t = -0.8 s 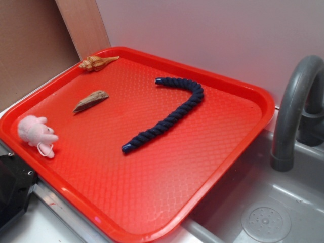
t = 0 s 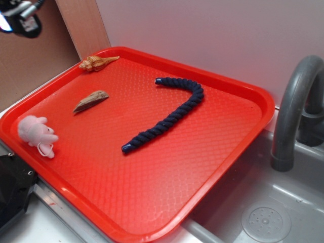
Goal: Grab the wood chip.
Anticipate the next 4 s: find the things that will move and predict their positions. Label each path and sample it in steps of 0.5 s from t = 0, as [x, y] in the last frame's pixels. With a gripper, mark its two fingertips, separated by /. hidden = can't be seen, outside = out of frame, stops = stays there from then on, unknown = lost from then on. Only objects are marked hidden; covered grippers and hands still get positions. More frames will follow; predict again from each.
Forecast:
brown wood chip: [92, 101] [92, 101] [92, 101] [92, 101] [92, 101] [92, 101] [93, 100] [88, 104] [85, 107]
black robot gripper: [6, 31]/[33, 36] [37, 58]/[65, 70] [68, 87]/[96, 103] [66, 99]/[92, 117] [70, 103]/[94, 121] [81, 97]/[104, 111] [94, 93]/[109, 103] [89, 97]/[105, 106] [86, 100]/[103, 108]

